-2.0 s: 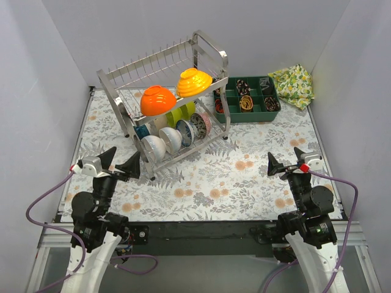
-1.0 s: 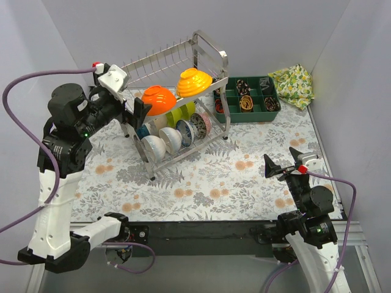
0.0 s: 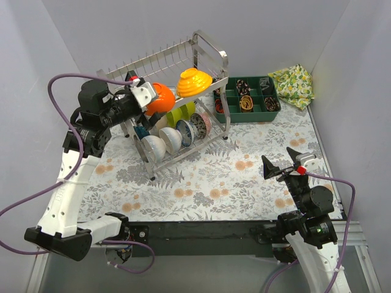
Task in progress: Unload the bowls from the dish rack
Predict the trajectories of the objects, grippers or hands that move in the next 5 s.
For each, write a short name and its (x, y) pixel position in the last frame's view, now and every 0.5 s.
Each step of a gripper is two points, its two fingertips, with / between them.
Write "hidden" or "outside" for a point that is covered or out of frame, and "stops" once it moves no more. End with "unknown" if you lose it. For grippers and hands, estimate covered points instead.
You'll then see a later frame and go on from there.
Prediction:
orange bowl with white inside: (158, 100) (158, 101) (158, 101) (158, 101) (157, 100) (156, 98) (154, 88) (159, 80) (180, 83) (212, 103) (227, 142)
robot's left gripper: (151, 86)/(167, 112) (154, 88)/(169, 114) (153, 89)/(168, 114) (154, 90)/(169, 114) (153, 90)/(166, 110) (151, 89)/(164, 107) (146, 79)/(161, 95) (152, 72)/(166, 91) (176, 75)/(186, 97) (210, 96)/(217, 119) (224, 137)/(229, 156)

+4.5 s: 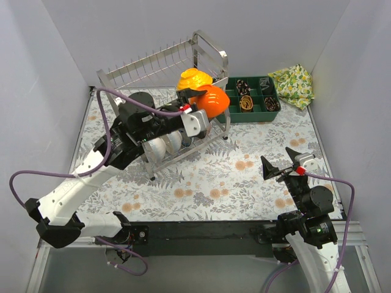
orange bowl with white inside: (211, 102) (226, 141) (216, 154) (210, 163) (212, 166) (215, 170) (223, 166) (247, 160) (267, 149) (269, 148) (270, 148)
robot's left gripper: (208, 93)/(214, 116) (224, 134)/(229, 153) (210, 151)/(221, 163) (199, 159)/(210, 162) (202, 161)/(211, 160) (205, 164)/(213, 163) (195, 165)/(209, 167) (173, 158)/(192, 166) (161, 163)/(180, 172) (160, 165)/(180, 174) (164, 167)/(184, 176)
robot's right gripper: (262, 155)/(285, 147) (257, 158)/(279, 148) (248, 160)/(267, 152) (232, 172)/(244, 167) (221, 177)/(227, 171) (218, 174)/(220, 173) (228, 168)/(228, 168) (262, 160)/(262, 160) (279, 156)/(279, 156) (274, 146)/(284, 152) (252, 131)/(265, 129)

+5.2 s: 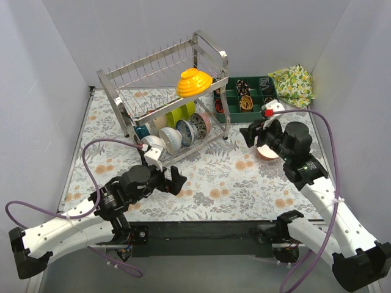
yellow bowl: (194, 83) (194, 83) (194, 83) (194, 82) (194, 80) (195, 76) (190, 71) (188, 61) (207, 46) (266, 64) (281, 108)
robot's left gripper: (167, 169)/(187, 178) (171, 173)/(191, 182) (187, 173)/(205, 185) (181, 171)/(200, 182) (177, 168)/(196, 178) (176, 167)/(196, 177) stops
robot's right gripper: (240, 129)/(253, 120) (210, 113)/(222, 95) (201, 95)/(211, 79) (197, 95)/(206, 79) (193, 89)/(199, 78) (198, 82)/(201, 76) (198, 69)/(198, 69) (196, 56)/(196, 56) (223, 43)/(223, 43) (295, 70)/(295, 70) (295, 111)/(295, 111)

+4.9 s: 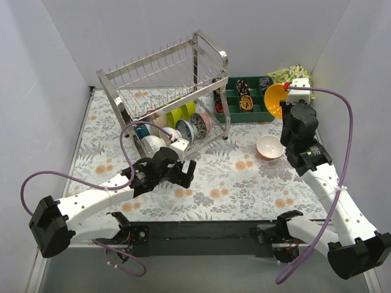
yellow bowl: (280, 101) (283, 126) (279, 140) (270, 146) stops
robot's left gripper: (173, 167)/(193, 177) (173, 167)/(193, 176) (173, 166)/(192, 176) (172, 166)/(192, 176) (172, 165)/(192, 175) (171, 161)/(191, 171) (146, 162)/(168, 161) (128, 166)/(149, 156) (130, 156)/(148, 146) (138, 156)/(147, 152) (142, 156)/(147, 154)
robot's right gripper: (298, 102)/(298, 102) (298, 135)/(298, 135) (289, 144)/(289, 144) (280, 151)/(282, 153) (277, 140)/(293, 149) (242, 147)/(258, 144) (224, 152)/(239, 144) (215, 155)/(229, 145) (213, 151)/(227, 141) (210, 144)/(224, 134) (203, 130)/(218, 122)

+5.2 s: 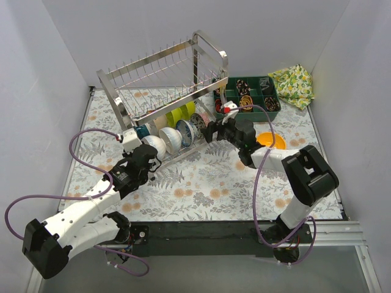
robot's right gripper: (201, 128)/(216, 120) (198, 122)/(213, 116) (196, 123)/(211, 118) (197, 122)/(213, 120) (196, 124)/(211, 121) (198, 125)/(210, 121) (197, 126)/(209, 123) (198, 129)/(210, 124) (201, 126)/(213, 121) (206, 116)/(206, 116) (213, 124)/(218, 123)

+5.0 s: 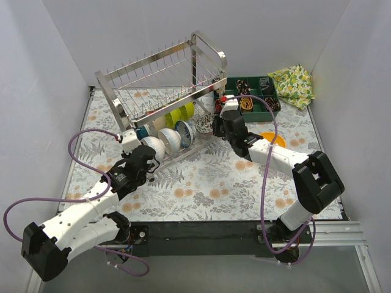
orange bowl with white inside: (270, 148) (270, 148) (270, 148) (270, 148) (270, 148) (270, 148) (270, 148) (270, 148) (270, 148) (272, 143) (276, 133)
yellow bowl: (270, 145) (270, 145) (270, 145) (270, 145) (270, 145) (270, 145) (270, 145) (270, 145) (270, 145) (272, 140) (276, 131)
pink bowl with black floral inside: (207, 124) (209, 124) (209, 124) (208, 124) (207, 124) (207, 124) (210, 126) (227, 146) (250, 168) (261, 162) (267, 153)
robot's right gripper: (213, 123)/(217, 123) (218, 127)/(222, 127) (218, 125)/(226, 126) (218, 124)/(224, 126) (219, 125)/(224, 126) (220, 128)/(220, 128) (222, 122)/(222, 122) (242, 147)/(242, 147) (263, 170)/(263, 170) (276, 169)/(276, 169) (279, 157)/(279, 157)

